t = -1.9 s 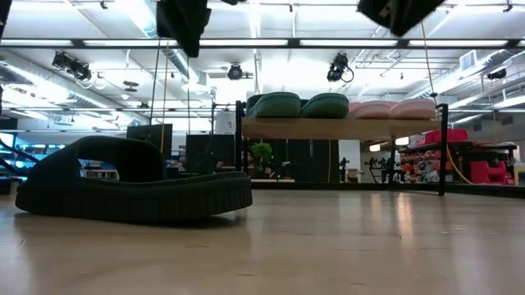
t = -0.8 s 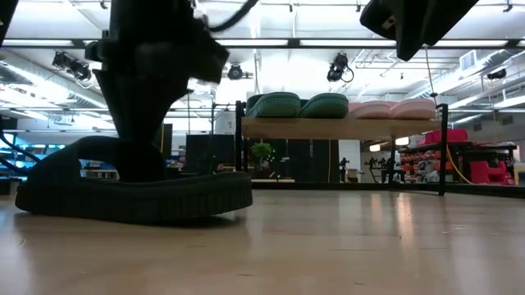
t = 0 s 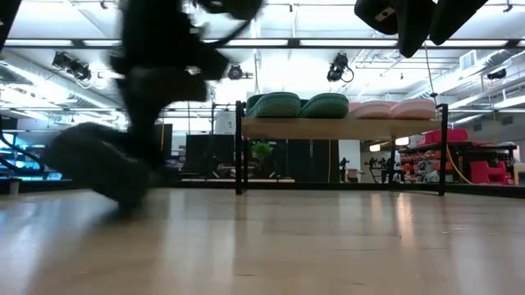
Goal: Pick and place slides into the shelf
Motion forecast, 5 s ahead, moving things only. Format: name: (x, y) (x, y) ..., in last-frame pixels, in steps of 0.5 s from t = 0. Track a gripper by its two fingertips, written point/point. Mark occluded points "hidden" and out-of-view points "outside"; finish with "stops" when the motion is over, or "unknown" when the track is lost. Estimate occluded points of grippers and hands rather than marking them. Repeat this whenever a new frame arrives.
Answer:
black slide sandal: (105, 166) (209, 155) (283, 150) (278, 167) (276, 177) stops
robot's left gripper: (137, 152)/(137, 152) (260, 135)/(260, 135) (284, 134)/(284, 134) (274, 149)/(274, 150) (275, 163)/(277, 168) (279, 146)/(287, 158) (294, 163)/(300, 167) (299, 182)/(299, 183) (277, 193)/(277, 193) (279, 190)/(279, 190) (286, 186)/(289, 189)
robot's right gripper: (436, 42)/(407, 55) (435, 41)/(407, 56) (433, 40)/(406, 55) (431, 39)/(408, 56) (428, 39)/(406, 55) (426, 40)/(404, 56) (441, 32)/(415, 50) outside/(478, 26) outside/(511, 9) outside/(498, 13) outside

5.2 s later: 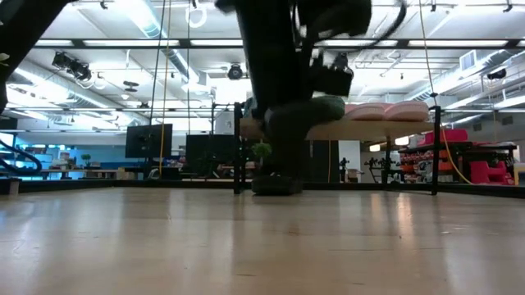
black slide sandal: hidden hidden hidden hidden hidden hidden hidden (423, 140) (349, 167) (336, 167) (324, 173)
robot's left gripper: (291, 178)/(293, 181) (317, 151)/(319, 152) (315, 153)/(316, 153) (315, 152)/(316, 153) (315, 152)/(317, 153) (293, 157)/(293, 158) (237, 149)/(237, 150) (233, 100)/(233, 100) (216, 33)/(216, 33) (194, 5)/(195, 5) (195, 6)/(196, 6)
robot's right gripper: outside outside outside outside outside outside outside (397, 113)/(397, 113) (345, 145)/(345, 145) (333, 145)/(333, 145) (326, 151)/(327, 149)

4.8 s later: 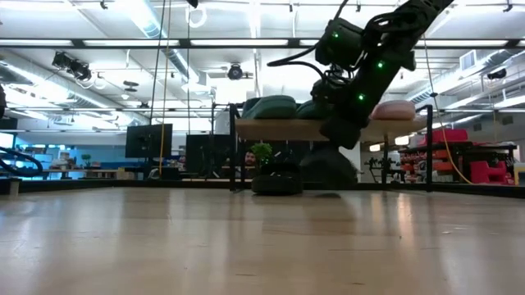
black slide sandal: (328, 168) (317, 179) stops
robot's left gripper: (195, 6)/(196, 7) (195, 6)/(196, 6) (197, 8)/(197, 8) (199, 7)/(199, 7) (199, 7)/(199, 7) (199, 7)/(199, 7) (202, 10)/(202, 10) outside outside (137, 8)/(137, 6) (160, 52)/(160, 49)
robot's right gripper: (330, 149)/(330, 149) (325, 154)/(329, 150) (322, 156)/(324, 154) (303, 168)/(303, 168) (309, 183)/(309, 183) (308, 180)/(308, 180) (351, 142)/(351, 142) (380, 13)/(380, 13) outside outside outside

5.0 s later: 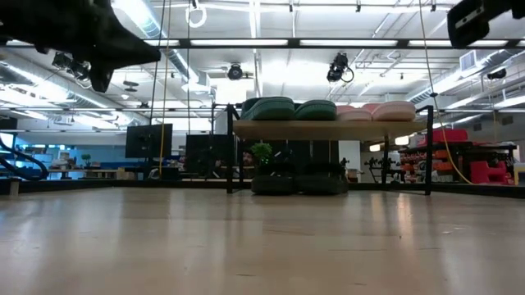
robot's left gripper: (160, 52)/(160, 49) (154, 44)/(155, 41) (155, 60)/(156, 59) (151, 88)/(152, 85) (147, 72)/(148, 69) (140, 81)/(140, 79) (134, 105)/(135, 103) stops
robot's right gripper: outside outside outside (460, 35)/(458, 36) stops

